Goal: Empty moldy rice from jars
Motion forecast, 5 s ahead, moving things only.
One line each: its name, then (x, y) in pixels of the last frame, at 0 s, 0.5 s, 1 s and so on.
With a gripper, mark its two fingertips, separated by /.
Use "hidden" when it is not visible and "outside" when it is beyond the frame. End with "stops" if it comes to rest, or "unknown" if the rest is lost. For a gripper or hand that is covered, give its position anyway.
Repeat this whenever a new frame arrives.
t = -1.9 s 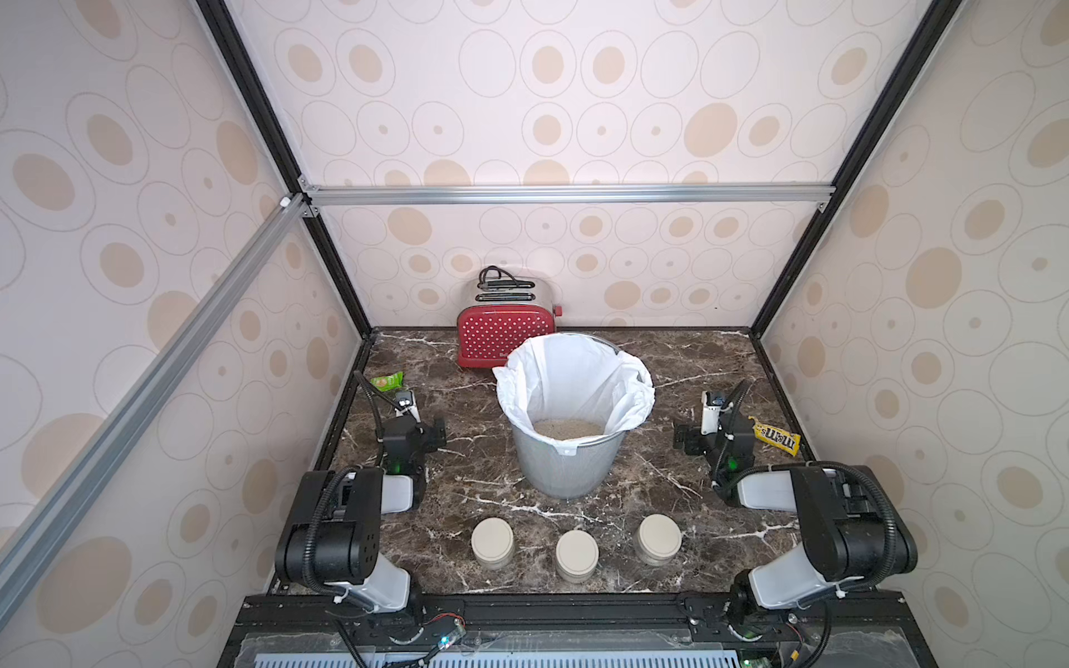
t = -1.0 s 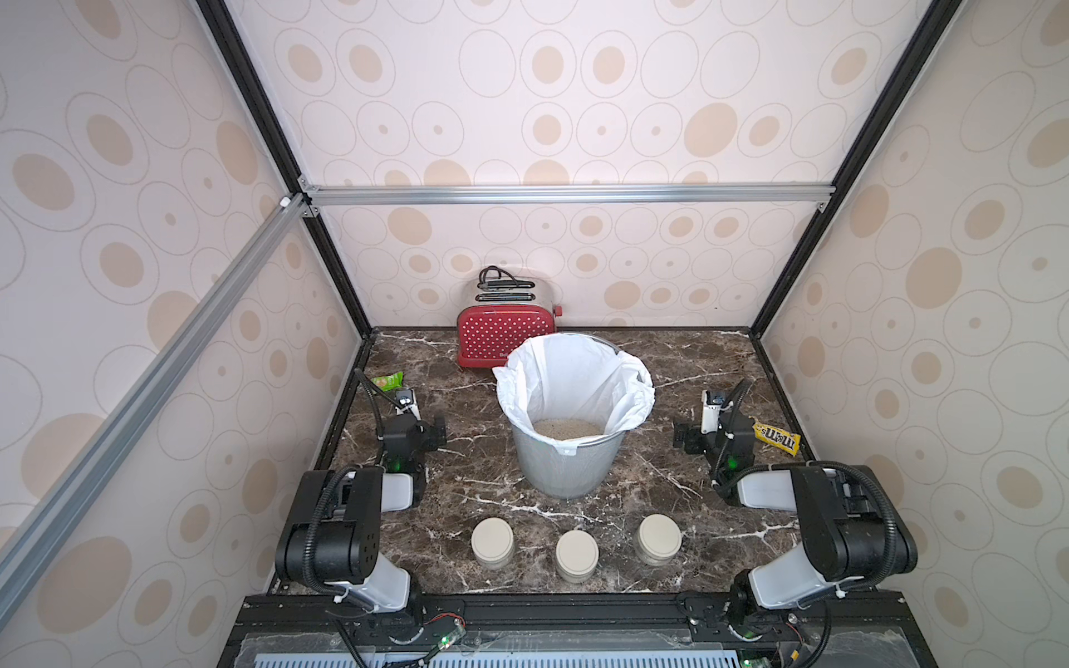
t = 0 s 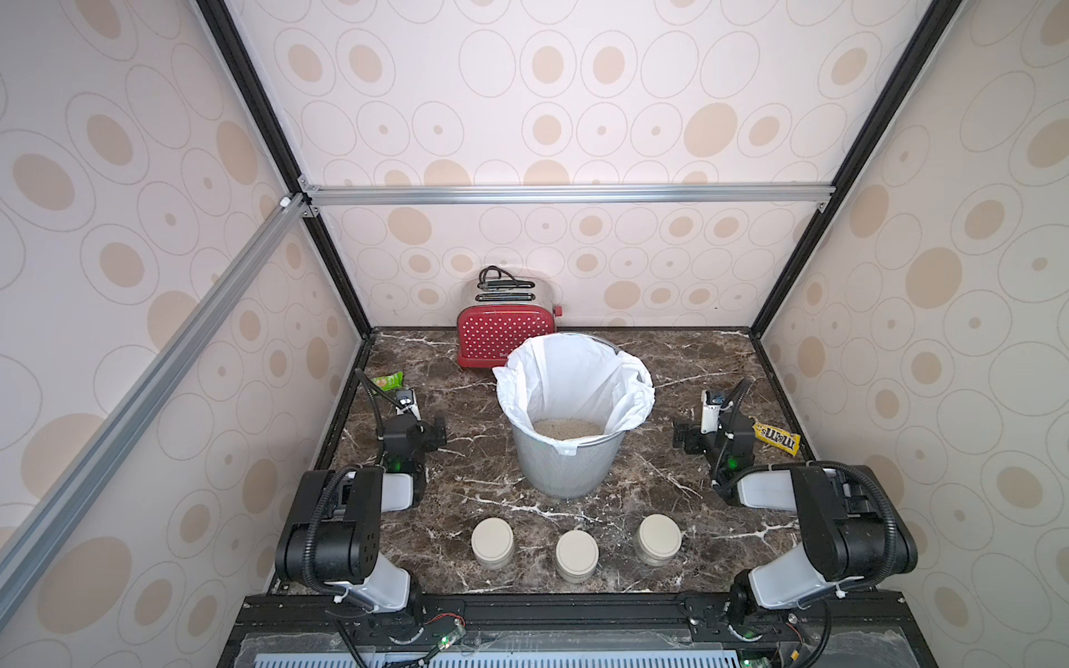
robot's left gripper: (395, 420)/(436, 414) (380, 387)/(425, 381) (412, 404)/(454, 401) (436, 427)/(476, 427) (454, 442)/(493, 441) (456, 442)/(494, 441) (456, 442)/(495, 441) (452, 444)/(491, 442) stops
robot's right gripper: (682, 416)/(722, 414) (690, 393)/(733, 392) (679, 442)/(723, 445) (673, 478)/(718, 484) (650, 506)/(695, 507) (642, 513)/(687, 512) (635, 525)/(680, 522) (634, 542)/(679, 537) (640, 541)/(679, 538) stops

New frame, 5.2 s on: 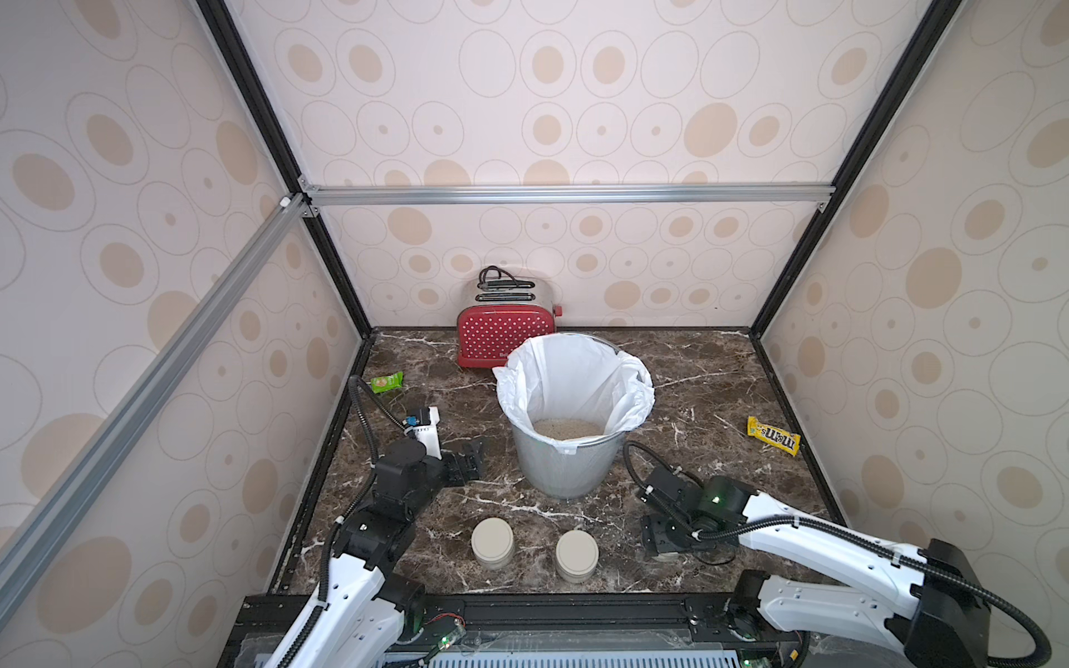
clear glass rice jar: (663, 536) (661, 486) (646, 448) (606, 430) (583, 419) (575, 418) (573, 419) (573, 417) (573, 417) (572, 409) (571, 397)
cream round jar lid: (668, 531) (673, 484) (662, 445) (623, 426) (600, 413) (592, 411) (590, 411) (590, 409) (589, 408) (586, 398) (582, 383)
robot's left gripper: (444, 444)/(484, 439) (439, 417)/(483, 422) (468, 392)/(507, 421) (539, 429)/(559, 483) (562, 395)/(581, 451) (572, 396)/(587, 453) (578, 395)/(592, 451) (577, 396)/(591, 453) (583, 403)/(593, 449) (581, 394)/(598, 436) (575, 378)/(598, 416)
robot's right gripper: (647, 543)/(684, 541) (648, 490)/(685, 490) (645, 444)/(677, 436) (592, 437)/(615, 427) (575, 423)/(594, 410) (567, 427)/(585, 415) (564, 429)/(583, 417) (567, 428)/(588, 412) (566, 429)/(588, 412) (565, 426)/(593, 405) (584, 409)/(611, 384)

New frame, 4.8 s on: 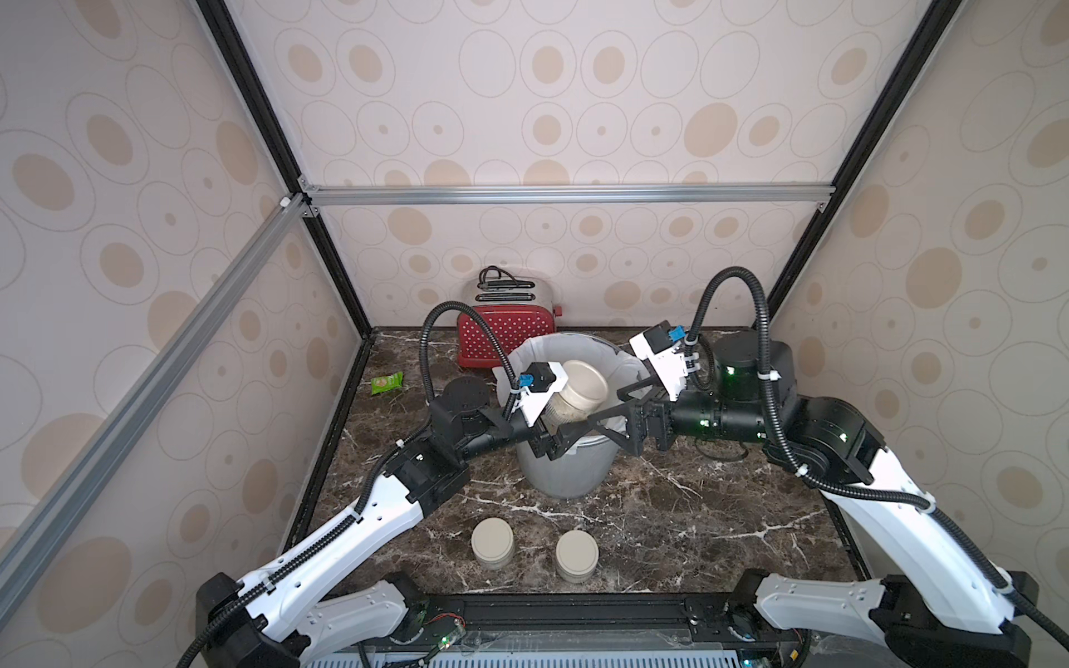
robot's right gripper: (586, 418)/(614, 394) (569, 395)/(597, 372) (561, 381)/(585, 362) (563, 382)/(586, 362) (579, 403)/(581, 370) (580, 402)/(576, 367) (585, 414)/(576, 368) (594, 387)/(603, 350) (571, 394)/(600, 369) (557, 397)/(589, 378) (553, 395)/(575, 381)

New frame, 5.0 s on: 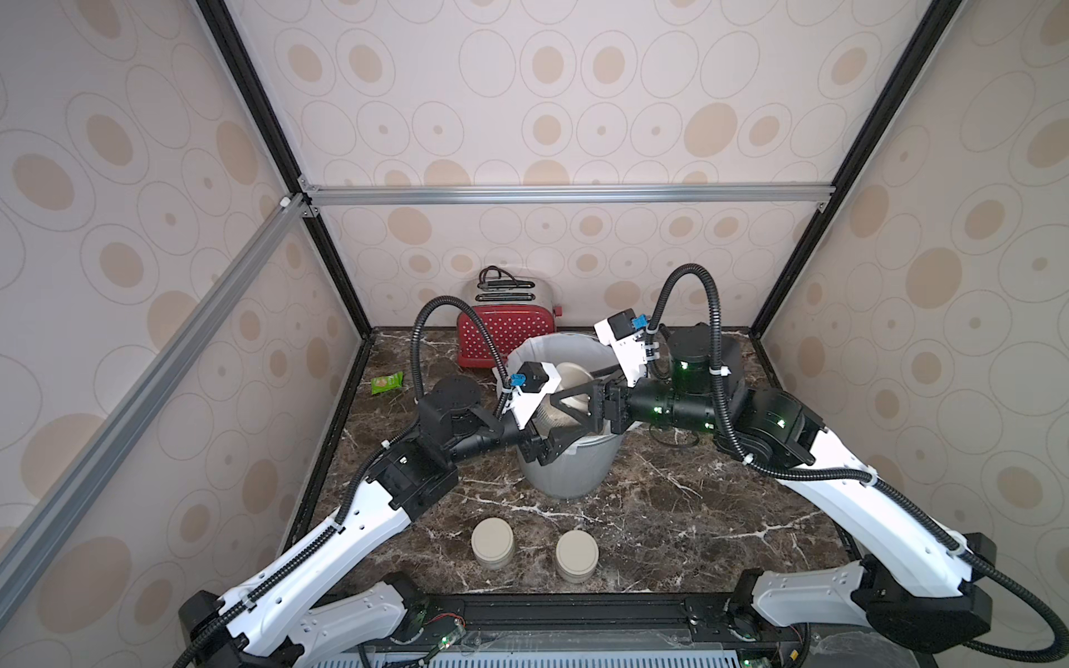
cream round jar lid: (571, 387) (576, 385) (580, 383) (580, 385) (581, 387) (580, 385) (581, 383) (596, 369) (635, 374) (685, 406) hidden
robot's right gripper: (553, 395)/(575, 381) (563, 408)/(569, 371) (565, 414)/(564, 371) (567, 428)/(562, 374) (565, 421)/(566, 369) (559, 413)/(564, 368) (563, 409)/(564, 369) (588, 399)/(573, 356) (613, 398)/(618, 356) (666, 419)/(700, 402) (675, 471)/(711, 473)

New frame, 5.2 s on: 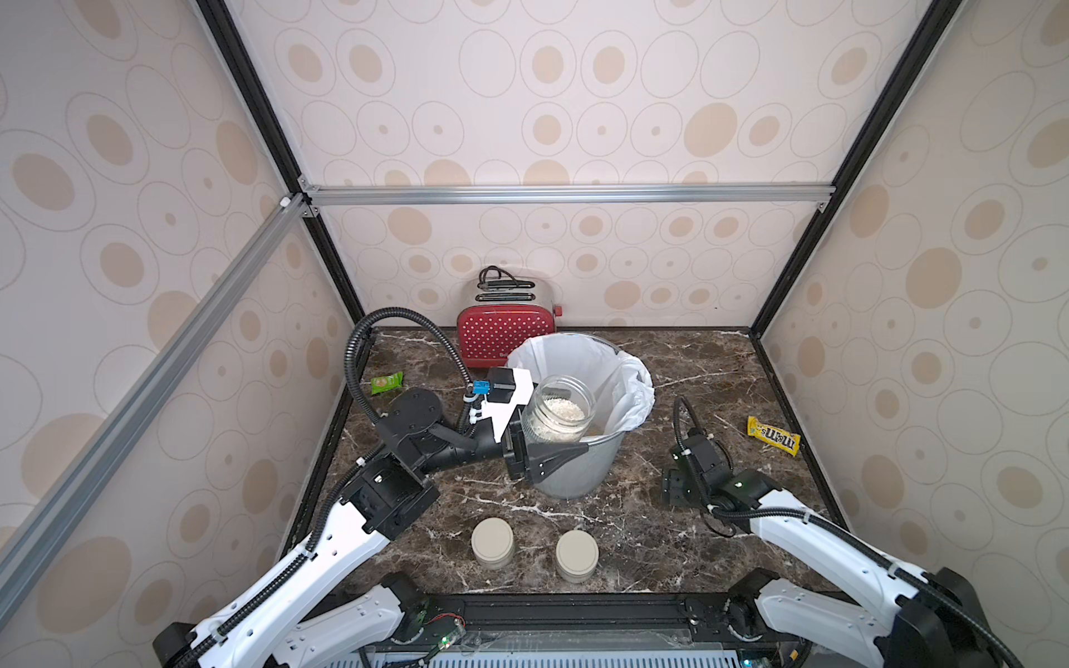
clear glass rice jar: (558, 412) (558, 412) (557, 414) (556, 414) (562, 404) (568, 386) (575, 376) (578, 374) (580, 370) (583, 358) (582, 352)
robot's left gripper: (572, 397)/(586, 445) (571, 399)/(585, 445) (569, 401)/(583, 448) (567, 403)/(582, 449) (570, 392)/(587, 438) (569, 374)/(585, 414) (578, 366)/(593, 405) (581, 365)/(595, 404) (564, 354)/(585, 402) (537, 361)/(565, 407) (509, 335)/(555, 346)
robot's right gripper: (669, 481)/(704, 485) (658, 480)/(691, 486) (653, 473)/(688, 481) (653, 472)/(693, 481) (684, 405)/(726, 408) (633, 350)/(647, 332) (583, 382)/(588, 363) (571, 385)/(573, 379) (569, 379)/(570, 377) (569, 368)/(570, 366) (566, 367)/(568, 366)

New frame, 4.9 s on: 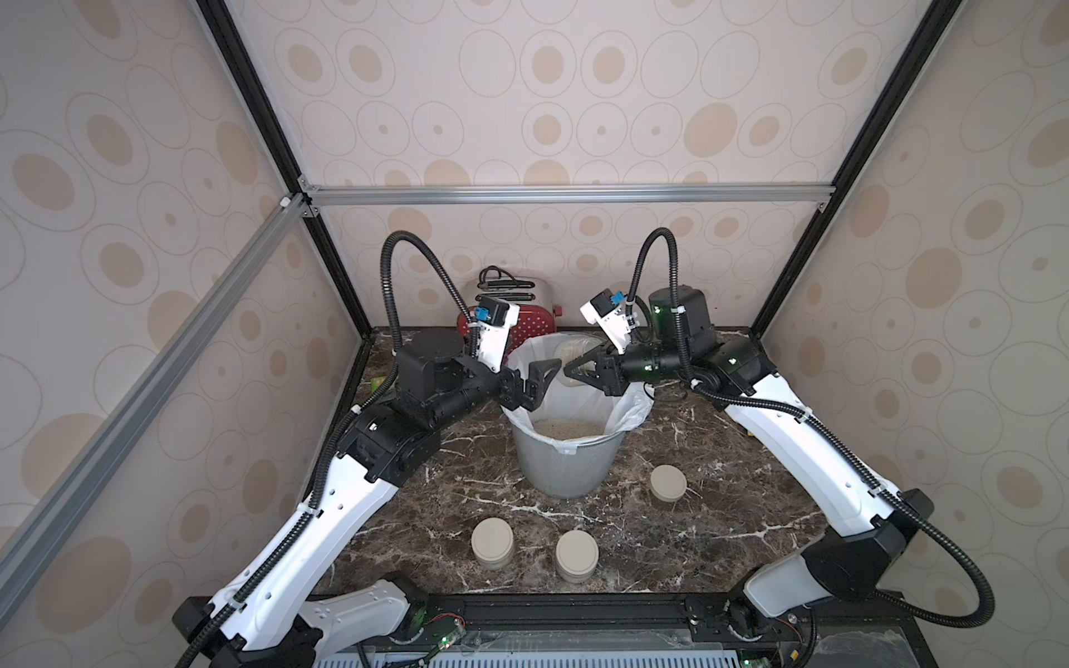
clear glass rice jar: (581, 354) (584, 345) (575, 336) (569, 333) (566, 334) (563, 332) stops
robot's left gripper: (513, 341)/(557, 363) (495, 341)/(522, 313) (536, 343)/(538, 301) (563, 345)/(559, 301) (579, 342)/(572, 303) (577, 341)/(571, 305) (555, 336)/(556, 303) (553, 329)/(565, 299) stops
robot's right gripper: (565, 368)/(567, 367) (570, 352)/(572, 350) (562, 340)/(563, 339) (554, 344)/(556, 343) (555, 339)/(556, 337) (557, 342)/(566, 334) (605, 371)/(636, 350) (660, 433)/(697, 424) (653, 445)/(691, 441) (649, 451)/(685, 448) (645, 453)/(680, 451)

